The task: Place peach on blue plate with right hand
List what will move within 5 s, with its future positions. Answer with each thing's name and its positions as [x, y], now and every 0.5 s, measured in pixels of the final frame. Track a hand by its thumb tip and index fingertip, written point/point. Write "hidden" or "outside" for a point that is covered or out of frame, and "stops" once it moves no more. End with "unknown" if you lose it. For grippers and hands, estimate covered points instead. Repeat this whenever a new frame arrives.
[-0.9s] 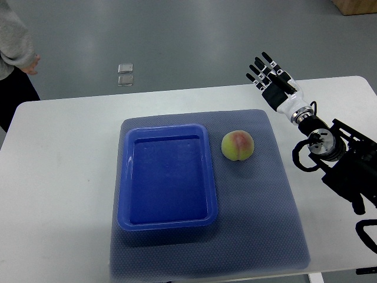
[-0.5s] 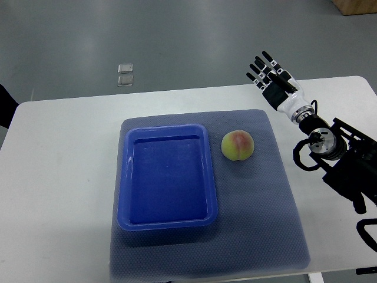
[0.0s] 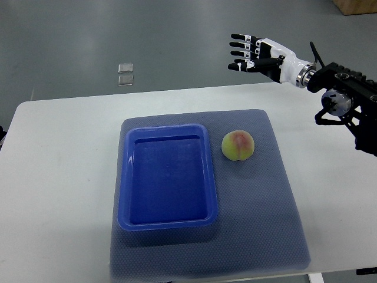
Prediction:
yellow-red peach: [237, 146] [237, 146] [237, 146] [239, 132] [241, 114] [236, 92] [180, 123] [160, 165] [160, 172] stops
black and white robot hand: [229, 67]/[232, 36] [249, 123]/[221, 90] [250, 151]/[224, 120] [249, 144]/[226, 114] [249, 128]/[229, 99] [244, 109]/[223, 78] [191, 138]/[167, 109] [171, 178]/[148, 152] [172, 184]/[141, 156] [184, 126]/[167, 91] [224, 75]/[219, 38]

